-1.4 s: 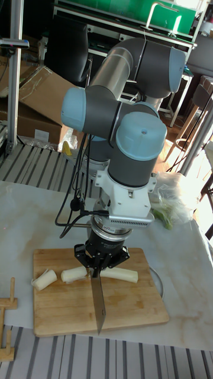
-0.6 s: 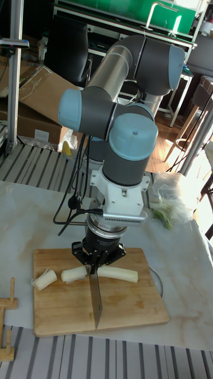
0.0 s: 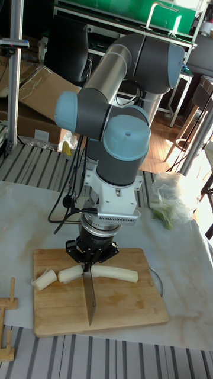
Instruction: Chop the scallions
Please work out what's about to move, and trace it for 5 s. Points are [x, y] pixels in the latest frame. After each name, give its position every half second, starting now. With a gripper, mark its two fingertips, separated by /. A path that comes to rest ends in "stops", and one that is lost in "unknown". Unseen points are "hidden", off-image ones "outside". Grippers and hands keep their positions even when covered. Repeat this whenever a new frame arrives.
steel cleaver: [88, 282] [88, 279] [88, 276] [88, 274] [87, 276] [87, 278] [79, 291] [73, 299] [68, 298] [62, 298] [59, 297]
black two-finger gripper: [85, 271]/[89, 271] [85, 269]/[89, 269] [86, 266]/[89, 266] [86, 264]/[89, 264] [84, 266]/[87, 265] [83, 267]/[86, 267] [74, 281]/[78, 280] [67, 289]/[71, 288] [62, 290]/[65, 289] [57, 290]/[60, 289] [54, 289]/[57, 288]

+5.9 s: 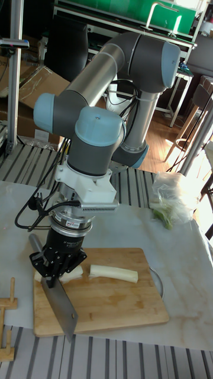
steel cleaver: [56, 295] [59, 296] [63, 297] [64, 295] [63, 293] [61, 290] [60, 289] [59, 289] [56, 288] [55, 286] [58, 282]
short scallion piece: [46, 275] [46, 275] [47, 275] [47, 274] [47, 272] [46, 271] [46, 269] [45, 269] [45, 269] [47, 268] [50, 265]
black two-finger gripper: [50, 287]/[53, 286] [54, 288]/[57, 287] [58, 289]/[62, 288] [59, 288]/[63, 287] [58, 286]/[61, 285] [56, 284]/[59, 283] [55, 282]/[58, 281] [54, 282]/[57, 281] [51, 281]/[54, 280] [50, 279]/[53, 278] [53, 275]/[57, 274]

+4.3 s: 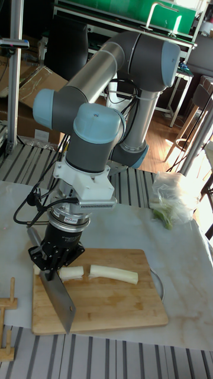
steel cleaver: [54, 287] [57, 283] [60, 281] [64, 281] [67, 281] [68, 281] [64, 281] [60, 280] [60, 280] [63, 281] [66, 282]
short scallion piece: [45, 269] [48, 266] [50, 264] [50, 264] stops
black two-finger gripper: [49, 280]/[52, 279] [52, 276]/[55, 275] [55, 274]/[59, 273] [59, 274]/[62, 273] [62, 274]/[65, 273] [63, 274]/[66, 273] [59, 274]/[62, 273] [55, 273]/[59, 272] [55, 273]/[58, 272] [58, 274]/[61, 273] [61, 275]/[64, 274]

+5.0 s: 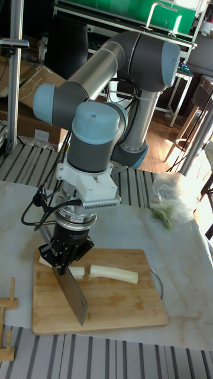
steel cleaver: [66, 282] [69, 282] [72, 281] [75, 280] [89, 277] [95, 276] [95, 277] [96, 277] [93, 277] [91, 277] [91, 275]
black two-finger gripper: [61, 275]/[64, 274] [64, 274]/[67, 273] [67, 273]/[70, 272] [70, 272]/[73, 271] [85, 269]/[88, 268] [91, 267]/[95, 267] [92, 268]/[95, 267] [93, 268]/[96, 268] [91, 268]/[94, 268] [88, 268]/[92, 268] [87, 266]/[91, 266]

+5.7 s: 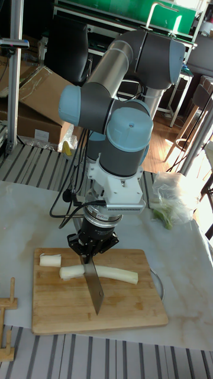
steel cleaver: [90, 272] [87, 273] [84, 273] [80, 275] [75, 276] [75, 276] [74, 276] [82, 274] [102, 269] [121, 266] [142, 265]
medium scallion piece: [72, 272] [69, 273] [66, 274] [62, 275] [58, 276] [56, 276] [53, 277] stops
black two-finger gripper: [86, 263]/[89, 263] [83, 264]/[86, 263] [79, 265]/[83, 264] [76, 266]/[79, 265] [72, 267]/[75, 267] [72, 267]/[75, 267] [72, 267]/[75, 266] [79, 265]/[83, 264] [99, 261]/[102, 260] [119, 257]/[122, 257] [139, 257]/[142, 257]

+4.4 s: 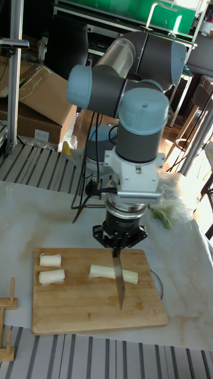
steel cleaver: [117, 266] [138, 266] [145, 267] [146, 266] [140, 258] [123, 241] [111, 231] [107, 229] [102, 227] [102, 228] [102, 230]
black two-finger gripper: [114, 257]/[118, 257] [135, 257]/[138, 257] [142, 258]/[145, 258] [144, 258]/[147, 258] [137, 250]/[140, 250] [120, 234]/[123, 234] [109, 224]/[112, 224] [105, 222]/[108, 222] [101, 220]/[104, 220] [100, 221]/[103, 221] [100, 223]/[103, 223]

